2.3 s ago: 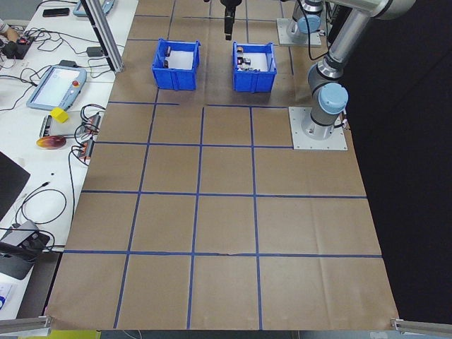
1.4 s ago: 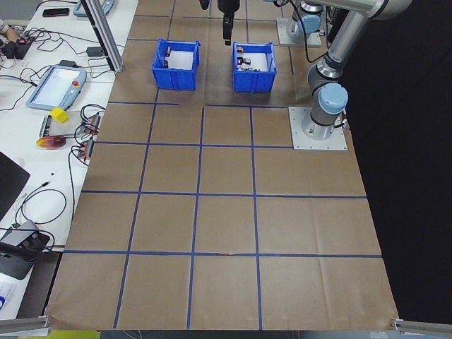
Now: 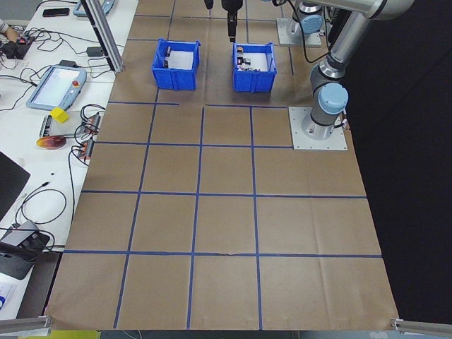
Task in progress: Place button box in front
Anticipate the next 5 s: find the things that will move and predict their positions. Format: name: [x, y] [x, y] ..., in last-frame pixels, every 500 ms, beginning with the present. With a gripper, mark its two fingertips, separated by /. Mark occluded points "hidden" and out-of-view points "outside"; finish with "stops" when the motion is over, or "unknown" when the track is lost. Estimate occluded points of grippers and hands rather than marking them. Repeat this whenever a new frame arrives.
blue bin with few buttons: [176, 65] [176, 65] [176, 65] [176, 65] [176, 65] [176, 65] [176, 65] [171, 58] [167, 49] [175, 28] [184, 9]
blue bin with many buttons: [254, 67] [254, 67] [254, 67] [254, 67] [254, 67] [254, 67] [254, 67] [253, 67] [252, 67] [245, 57] [236, 49]
robot's left gripper: [234, 41]/[235, 26] [245, 41]/[243, 26] [265, 56]/[254, 44] [280, 59]/[263, 53] [285, 61]/[267, 58] [281, 63]/[263, 61] [275, 63]/[259, 62] [274, 65]/[260, 64] [266, 66]/[264, 66] [266, 58]/[266, 58] [253, 46]/[253, 46]
robot's right gripper: outside [204, 11]/[189, 7] [202, 35]/[185, 33] [204, 47]/[187, 47] [203, 56]/[186, 56] [202, 64]/[188, 63] [195, 63]/[193, 63] [191, 61]/[190, 60] [186, 47]/[184, 47] [188, 21]/[186, 21] [202, 1]/[200, 1]

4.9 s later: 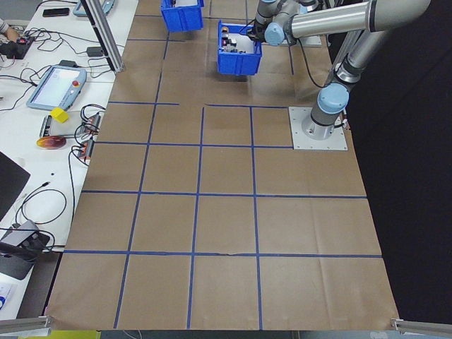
blue bin with few buttons: [182, 9] [192, 7] [202, 4] [209, 2] [210, 1] [213, 1] [217, 4] [223, 12] [229, 20] [234, 28] [239, 37]
blue bin with many buttons: [239, 49] [219, 52] [199, 54] [183, 57] [180, 58] [178, 60] stops
robot's left gripper: [256, 46]/[256, 46] [228, 46]/[228, 46] [209, 48]/[209, 48] [202, 54]/[202, 54] [198, 55]/[196, 54] [204, 57]/[188, 55] [197, 57]/[181, 52] [208, 45]/[192, 37] [220, 37]/[208, 26] [229, 35]/[225, 23] [232, 36]/[234, 23]
robot's right gripper: [199, 3]/[198, 3] outside outside outside outside outside [232, 0]/[231, 0] [241, 6]/[240, 6] [247, 15]/[245, 15] [252, 23]/[250, 23] [258, 31]/[257, 31]

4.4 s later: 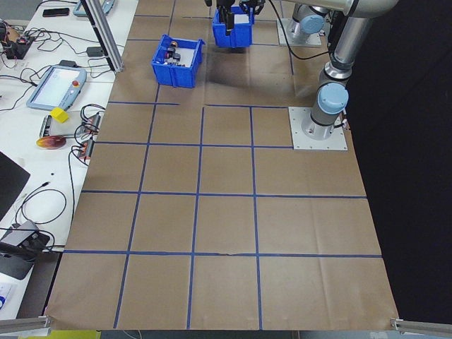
blue bin with few buttons: [233, 26] [238, 35] [242, 44] [244, 49] [246, 55] [247, 59] stops
robot's left gripper: [228, 35]/[222, 23] [231, 35]/[232, 23] [236, 43]/[237, 30] [240, 42]/[242, 29] [240, 45]/[243, 31] [239, 45]/[242, 32] stops
robot's right gripper: [251, 21]/[249, 21] [257, 29]/[255, 29] [260, 40]/[258, 40] [262, 50]/[260, 50] [270, 50]/[254, 49] [270, 48]/[253, 47] [264, 37]/[247, 35] [249, 20]/[233, 15] [233, 3]/outside outside outside

